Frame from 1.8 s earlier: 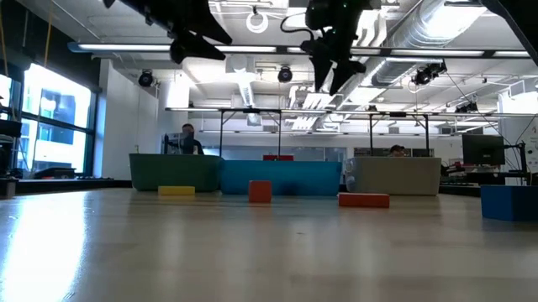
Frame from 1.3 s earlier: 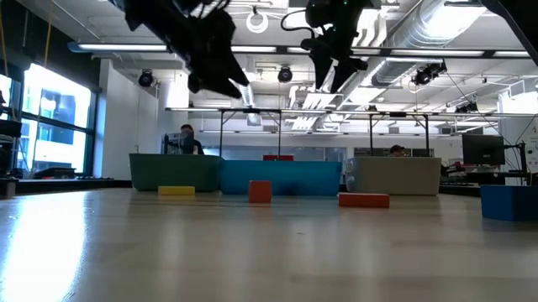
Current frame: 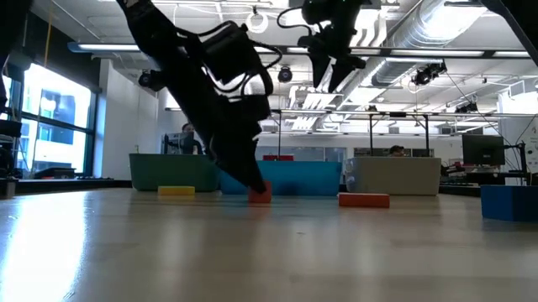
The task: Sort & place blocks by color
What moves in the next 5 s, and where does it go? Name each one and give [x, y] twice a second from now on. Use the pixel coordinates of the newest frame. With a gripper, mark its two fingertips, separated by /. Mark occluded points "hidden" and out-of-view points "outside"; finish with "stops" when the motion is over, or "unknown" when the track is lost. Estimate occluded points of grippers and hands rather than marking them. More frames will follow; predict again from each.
short red block: [260, 191] [254, 178] [248, 164] [238, 147] [198, 141] [173, 148] hidden hidden hidden hidden hidden
robot's left gripper: [257, 187]/[264, 190] [262, 198]/[268, 203] [259, 198]/[261, 199] [246, 150]/[250, 150] [198, 143]/[204, 144] [173, 152]/[179, 153] [169, 153]/[178, 154] [170, 155]/[180, 155] [181, 142]/[191, 138] [194, 136]/[205, 130] [197, 134]/[208, 126]
robot's right gripper: [315, 89]/[328, 93] [318, 90]/[331, 93] [318, 90]/[331, 93] [318, 90]/[328, 92] [303, 84]/[311, 88] [300, 83]/[309, 87] [295, 79]/[305, 85] [291, 77]/[302, 83] [298, 78]/[304, 85] [323, 81]/[327, 90] [361, 104]/[363, 116]

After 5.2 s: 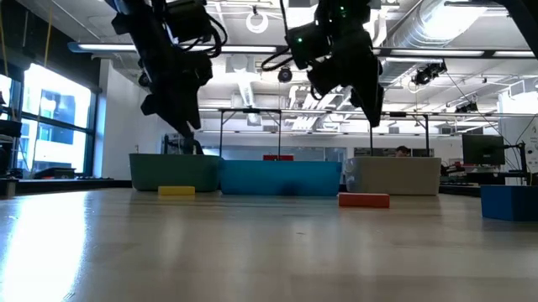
long red block: [364, 200] [364, 200] [364, 200] [364, 200] [364, 200] [364, 198] [345, 172] [300, 118] [275, 98] [272, 113] [270, 126]
robot's left gripper: [190, 135]/[199, 128] [178, 123]/[181, 115] [176, 121]/[177, 114] [177, 122]/[179, 116] [178, 122]/[181, 117] [181, 121]/[184, 117] [185, 125]/[193, 119] [220, 106]/[230, 93] [233, 88]/[243, 74] [239, 97]/[250, 83] [246, 124]/[258, 110]
robot's right gripper: [373, 114]/[377, 126] [355, 135]/[362, 148] [346, 157]/[350, 161] [359, 195]/[360, 193] [374, 204]/[374, 200] [381, 213]/[381, 211] [353, 175]/[355, 175] [302, 120]/[305, 124] [273, 90]/[276, 90] [277, 115]/[278, 114] [273, 137]/[274, 136]

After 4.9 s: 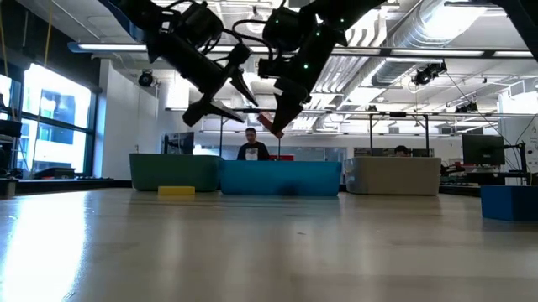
long red block: [270, 126] [270, 129] [270, 132] [271, 134] [271, 132] [272, 130] [273, 130] [274, 130] [275, 130] [275, 130] [272, 105]
robot's left gripper: [245, 120]/[257, 105] [252, 137]/[265, 123] [260, 134]/[272, 119] [261, 131]/[270, 121] [262, 131]/[269, 122] [262, 130]/[269, 121] [263, 130]/[269, 121] [264, 128]/[271, 119] [259, 135]/[270, 119] [256, 137]/[268, 122] [250, 117]/[259, 103]
robot's right gripper: [274, 133]/[275, 133] [275, 142]/[277, 142] [272, 141]/[274, 140] [270, 139]/[272, 139] [270, 139]/[272, 138] [271, 133]/[273, 132] [271, 133]/[273, 133] [275, 134]/[277, 134] [275, 134]/[277, 134] [275, 134]/[277, 134] [278, 116]/[280, 117]

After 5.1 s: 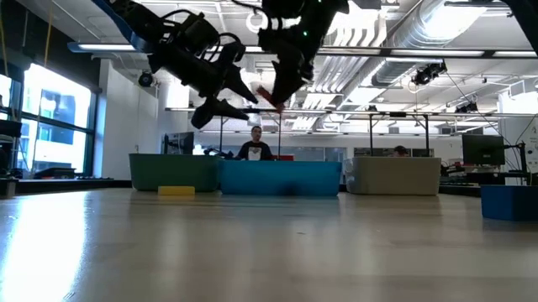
long red block: [271, 99] [258, 66] [257, 56] [253, 45] [247, 39] [242, 39] [242, 39] [236, 54] [222, 90] [199, 120] [186, 143]
robot's left gripper: [249, 117]/[257, 103] [243, 114]/[248, 101] [246, 94]/[249, 82] [246, 53]/[246, 42] [246, 47]/[244, 32] [246, 47]/[242, 28] [249, 41]/[247, 28] [247, 40]/[246, 33] [237, 74]/[237, 69] [201, 121]/[205, 120] [191, 141]/[195, 141]
robot's right gripper: [274, 106]/[276, 107] [258, 72]/[261, 74] [259, 61]/[260, 66] [251, 45]/[252, 52] [244, 40]/[246, 47] [239, 36]/[241, 44] [236, 37]/[239, 45] [236, 39]/[240, 49] [243, 48]/[255, 69] [266, 68]/[287, 84] [308, 96]/[335, 105]

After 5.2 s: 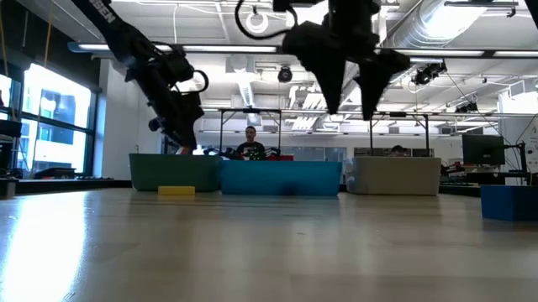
blue block: [512, 203] [512, 203] [512, 203] [512, 203] [511, 203] [506, 203] [416, 169] [306, 127] [293, 119] [301, 157] hidden
robot's left gripper: [190, 148]/[195, 148] [187, 155]/[193, 155] [186, 155]/[194, 155] [186, 155]/[194, 155] [186, 155]/[194, 155] [186, 155]/[194, 155] [192, 143]/[200, 143] [195, 134]/[203, 133] [189, 139]/[199, 137] [178, 143]/[190, 139] [167, 159]/[180, 156]
robot's right gripper: [334, 115]/[364, 120] [398, 141]/[435, 139] [442, 140]/[481, 130] [463, 151]/[500, 138] [488, 193]/[527, 186] [502, 221]/[536, 217] [421, 198]/[437, 199] [300, 134]/[308, 137] [283, 123]/[288, 126] [295, 161]/[299, 163] [289, 160]/[298, 165]

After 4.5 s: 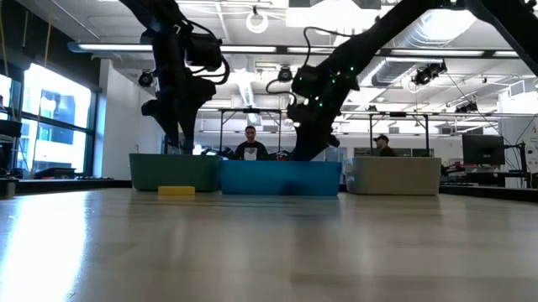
yellow block: [177, 190] [177, 190] [177, 190] [177, 190] [177, 190] [176, 189] [176, 185] [180, 154] [188, 89] [177, 55] [177, 40]
robot's left gripper: [178, 143]/[190, 139] [167, 159]/[180, 156] [171, 167]/[181, 166] [163, 191]/[169, 193] [163, 195]/[165, 197] [163, 194]/[165, 196] [171, 186]/[173, 189] [171, 157]/[173, 157] [181, 98]/[181, 90] [170, 65]/[168, 51] [168, 51]/[165, 34]
robot's right gripper: [295, 161]/[299, 163] [289, 160]/[298, 165] [281, 126]/[291, 133] [276, 103]/[286, 112] [265, 96]/[276, 107] [265, 94]/[276, 106] [266, 94]/[276, 106] [267, 95]/[277, 107] [257, 77]/[262, 94] [228, 43]/[223, 58] [210, 20]/[202, 34]

